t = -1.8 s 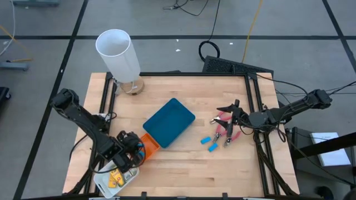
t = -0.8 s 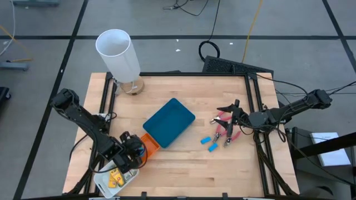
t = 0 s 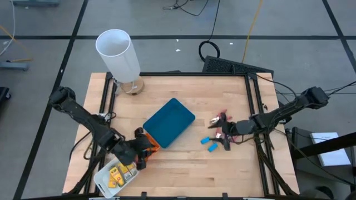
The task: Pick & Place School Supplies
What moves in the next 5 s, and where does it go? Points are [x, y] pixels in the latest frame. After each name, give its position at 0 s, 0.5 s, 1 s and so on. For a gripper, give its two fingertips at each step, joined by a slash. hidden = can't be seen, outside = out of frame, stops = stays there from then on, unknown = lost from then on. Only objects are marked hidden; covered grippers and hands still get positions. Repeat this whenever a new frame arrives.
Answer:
blue cylinder: [212, 147] [212, 147] [212, 148] [212, 149] [212, 149] [212, 148] [212, 148] [211, 147] [205, 140] [202, 133] [201, 127]
robot's left gripper: [156, 147]/[157, 151] [167, 128]/[169, 133] [171, 124]/[173, 128] [172, 123]/[173, 127] [172, 123]/[173, 127] [172, 123]/[173, 127] [172, 123]/[173, 127] [172, 123]/[173, 127] [173, 125]/[174, 129] [178, 120]/[183, 127] [186, 116]/[191, 123]
robot's right gripper: [209, 138]/[208, 128] [212, 152]/[210, 142] [216, 154]/[214, 145] [217, 155]/[215, 145] [215, 152]/[214, 143] [215, 150]/[214, 144] [215, 149]/[214, 145] [214, 149]/[213, 146] [207, 143]/[206, 140] [201, 132]/[201, 129] [201, 122]/[201, 119]

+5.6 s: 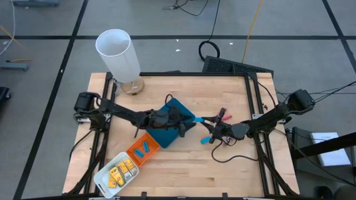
blue cylinder: [199, 119] [199, 119] [199, 119] [199, 119] [199, 119] [199, 119] [198, 119] [185, 128] [167, 135] [151, 140] [142, 146]
robot's left gripper: [193, 117]/[197, 123] [197, 118]/[201, 124] [201, 118]/[205, 126] [201, 118]/[204, 124] [201, 119]/[203, 121] [201, 119]/[202, 120] [201, 118]/[201, 120] [188, 129]/[188, 130] [168, 131]/[169, 132] [153, 138]/[154, 139] [143, 146]/[144, 147]
robot's right gripper: [200, 121]/[201, 118] [200, 121]/[201, 118] [200, 121]/[201, 118] [200, 121]/[201, 118] [200, 121]/[201, 118] [200, 121]/[201, 118] [204, 121]/[208, 112] [212, 120]/[215, 111] [215, 119]/[218, 111] stops

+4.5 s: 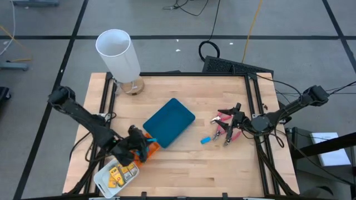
blue cylinder: [151, 140] [142, 146] [144, 151] [147, 153] stops
blue cylinder: [206, 140] [206, 140] [206, 140] [206, 140] [206, 140] [206, 140] [206, 140] [205, 141] [202, 137] [198, 128] [195, 122]
robot's left gripper: [153, 138]/[154, 139] [143, 146]/[144, 147] [141, 148]/[142, 150] [142, 146]/[145, 150] [151, 140]/[152, 148] [157, 128]/[158, 136] [157, 123]/[160, 131] [157, 124]/[159, 131] [157, 124]/[160, 131] [165, 119]/[169, 123] [180, 119]/[183, 124]
robot's right gripper: [215, 119]/[218, 111] [215, 119]/[218, 111] [215, 119]/[218, 111] [213, 125]/[215, 116] [209, 139]/[209, 130] [208, 144]/[207, 136] [208, 143]/[207, 137] [208, 142]/[208, 138] [203, 138]/[202, 135] [198, 124]/[199, 121] [195, 124]/[196, 121]

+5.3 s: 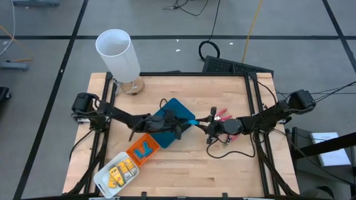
blue cylinder: [194, 122] [194, 122] [194, 122] [194, 121] [191, 124] [175, 136] [155, 147] [143, 145] [142, 146] [141, 151] [140, 151]
robot's left gripper: [188, 119]/[192, 124] [193, 121]/[197, 126] [194, 121]/[196, 124] [194, 121]/[195, 122] [193, 121]/[194, 123] [179, 140]/[179, 142] [154, 147]/[154, 149] [144, 146]/[144, 147] [143, 146]/[144, 148] [149, 142]/[149, 147] [158, 140]/[157, 144]
robot's right gripper: [195, 124]/[195, 121] [195, 124]/[195, 121] [195, 124]/[195, 121] [195, 124]/[195, 120] [201, 123]/[203, 115] [210, 120]/[212, 113] stops

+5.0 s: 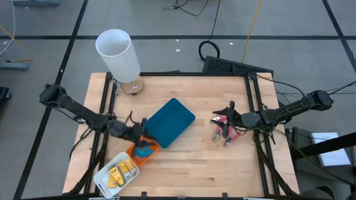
pink-handled pliers: [231, 138] [231, 138] [231, 138] [231, 137] [231, 137] [228, 136] [215, 134] [203, 131] [189, 128] [173, 121] [171, 125]
robot's left gripper: [158, 142]/[157, 147] [152, 125]/[151, 128] [146, 121]/[146, 125] [142, 119]/[142, 122] stops
robot's right gripper: [211, 119]/[213, 113] [211, 120]/[213, 113] [211, 120]/[213, 113] [220, 139]/[219, 132] [235, 141]/[234, 135] [234, 139]/[235, 134] [229, 140]/[229, 139] [210, 141]/[210, 140] [189, 132]/[189, 131] [174, 124]/[173, 123] [174, 127]/[173, 125]

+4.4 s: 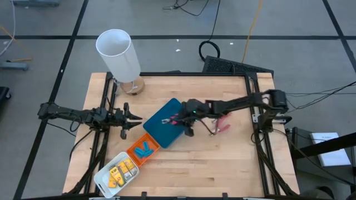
pink-handled pliers: [220, 128] [220, 128] [220, 128] [220, 128] [220, 128] [220, 127] [220, 124] [215, 124] [205, 124] [194, 121] [181, 118]
robot's right gripper: [175, 124]/[175, 123] [174, 127]/[173, 125] [173, 128]/[172, 123] [192, 124]/[191, 118] [216, 127]/[217, 122] [225, 133]/[225, 128] [224, 130]/[225, 127] [222, 130]/[222, 128] [207, 130]/[207, 128] [198, 128]/[198, 127] [186, 119]/[186, 118]

